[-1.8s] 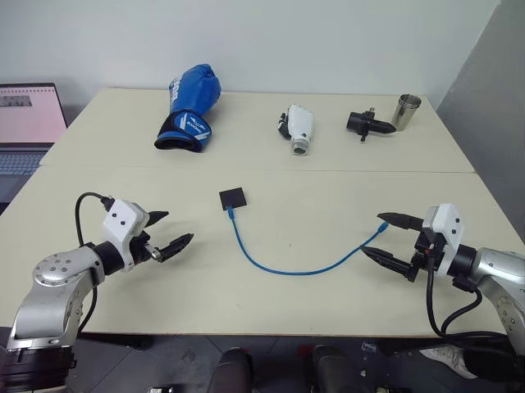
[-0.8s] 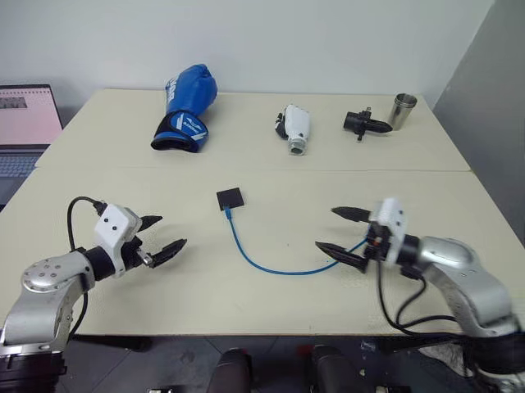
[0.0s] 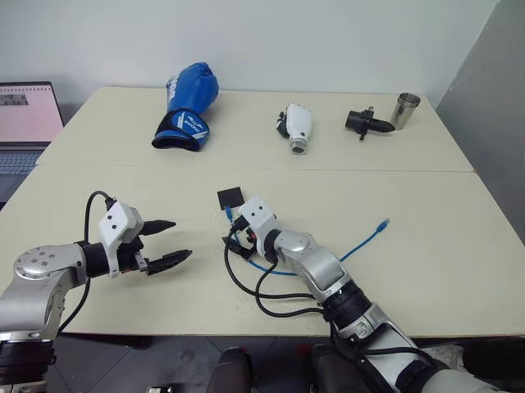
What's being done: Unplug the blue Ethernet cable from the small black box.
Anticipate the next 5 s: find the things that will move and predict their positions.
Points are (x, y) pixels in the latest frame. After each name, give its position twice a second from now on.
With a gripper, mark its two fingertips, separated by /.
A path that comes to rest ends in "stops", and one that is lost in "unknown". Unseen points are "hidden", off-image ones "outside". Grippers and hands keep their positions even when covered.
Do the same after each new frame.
small black box: (231, 198) (227, 199) (233, 204) (232, 216) (231, 217) (232, 219) (236, 222) (243, 225) (248, 225) stops
blue Ethernet cable: (295, 273) (299, 278) (324, 266) (344, 255) (349, 248) (352, 245) (352, 248) (352, 257) (352, 262) stops
left gripper: (176, 223)/(193, 251) (177, 223)/(194, 250) (189, 227)/(204, 244) (208, 225)/(217, 233) (222, 224)/(228, 229) (227, 223)/(231, 227) (230, 225)/(233, 229) (240, 227)/(241, 234) stops
right gripper: (233, 223)/(222, 238) (236, 214)/(232, 218) (253, 214)/(251, 217) (264, 217)/(265, 222) (264, 216)/(265, 222) (264, 217)/(266, 222) (266, 219)/(268, 235) (271, 219)/(270, 247) (274, 220)/(267, 241) (267, 226)/(262, 243) (265, 229)/(260, 242)

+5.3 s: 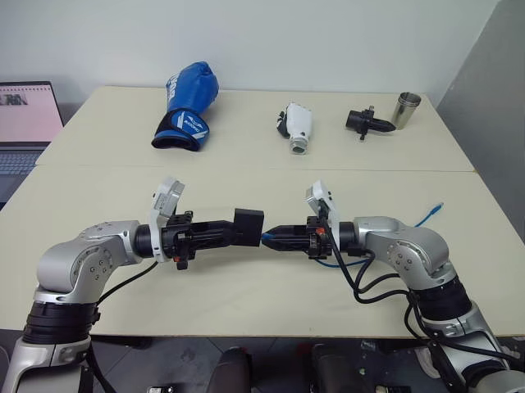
small black box: (248, 228) (249, 234) (250, 234) (251, 234) (251, 234) (252, 236) (249, 233) (242, 228) (232, 207) (217, 176) (189, 185)
blue Ethernet cable: (352, 264) (352, 271) (352, 271) (353, 272) (353, 272) (353, 274) (358, 278) (371, 275) (383, 257) (395, 242) (397, 242)
left gripper: (244, 228)/(244, 237) (245, 234)/(245, 243) (246, 234)/(246, 243) (246, 234)/(246, 243) (247, 234)/(247, 243) (248, 235)/(248, 244) (245, 232)/(245, 241) (238, 227)/(238, 235) (230, 207)/(232, 214) (219, 176)/(223, 183) (189, 183)/(194, 189)
right gripper: (265, 233)/(261, 241) (268, 242)/(264, 249) (267, 241)/(263, 248) (266, 240)/(262, 248) (266, 240)/(262, 248) (268, 243)/(264, 250) (276, 243)/(273, 249) (302, 216)/(300, 221) (312, 182)/(306, 193) (304, 167)/(289, 192) (283, 194)/(272, 225)

